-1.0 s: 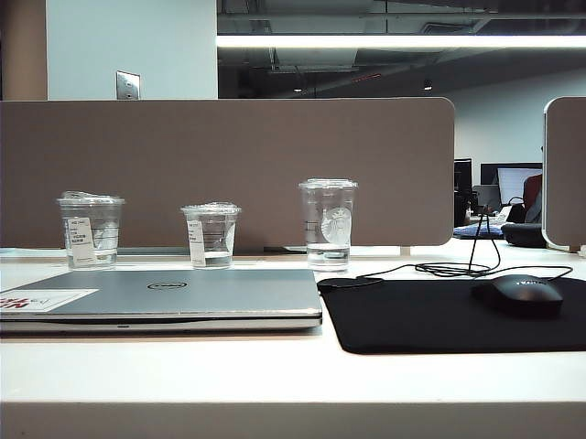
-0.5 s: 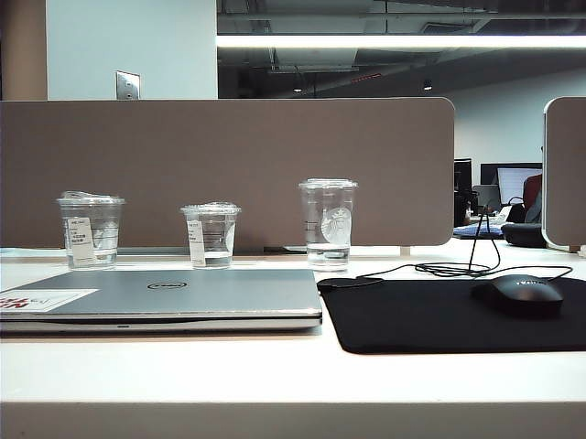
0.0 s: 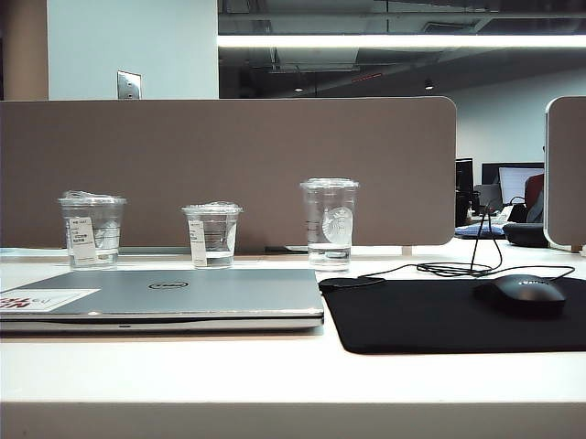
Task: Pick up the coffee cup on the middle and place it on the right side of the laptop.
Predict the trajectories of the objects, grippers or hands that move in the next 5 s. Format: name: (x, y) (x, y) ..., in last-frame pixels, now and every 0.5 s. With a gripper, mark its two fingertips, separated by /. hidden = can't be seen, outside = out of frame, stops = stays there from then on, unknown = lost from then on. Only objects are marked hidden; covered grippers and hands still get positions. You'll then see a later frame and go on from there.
small clear lidded plastic cup with label: (211, 235) (211, 235) (211, 235) (211, 235) (211, 235) (211, 235) (210, 235) (209, 233) (210, 205) (238, 149) (313, 91)
robot's left gripper: outside outside (52, 45)/(110, 32) (115, 171)/(168, 164) (173, 211)/(218, 208) (187, 234)/(231, 232) (193, 239)/(236, 238) (200, 238)/(228, 238) (201, 229)/(230, 229) (217, 144)/(247, 141) (308, 103)/(341, 91)
robot's right gripper: outside outside outside (483, 37)/(483, 37) (473, 75)/(473, 75) (474, 73)/(474, 73) (475, 80)/(475, 80) (475, 83)/(475, 83) (475, 86)/(475, 86) (478, 85)/(478, 85) (496, 11)/(496, 11)

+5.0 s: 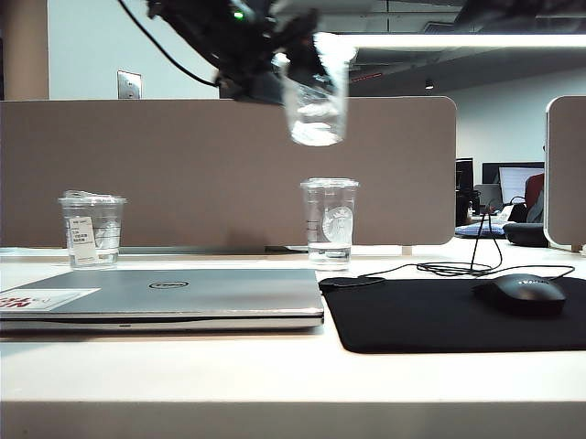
small clear lidded plastic cup with label: (315, 90) (382, 178) (384, 228) (385, 251) stops
robot's left gripper: (311, 105)/(343, 93) (365, 187)/(406, 179) (364, 250)/(412, 245) (358, 270)/(419, 265) (308, 232)/(375, 234) (217, 11)/(219, 11) (45, 28)/(47, 28) outside outside outside outside
robot's right gripper: (496, 9)/(496, 9) outside outside outside outside outside outside outside outside outside outside

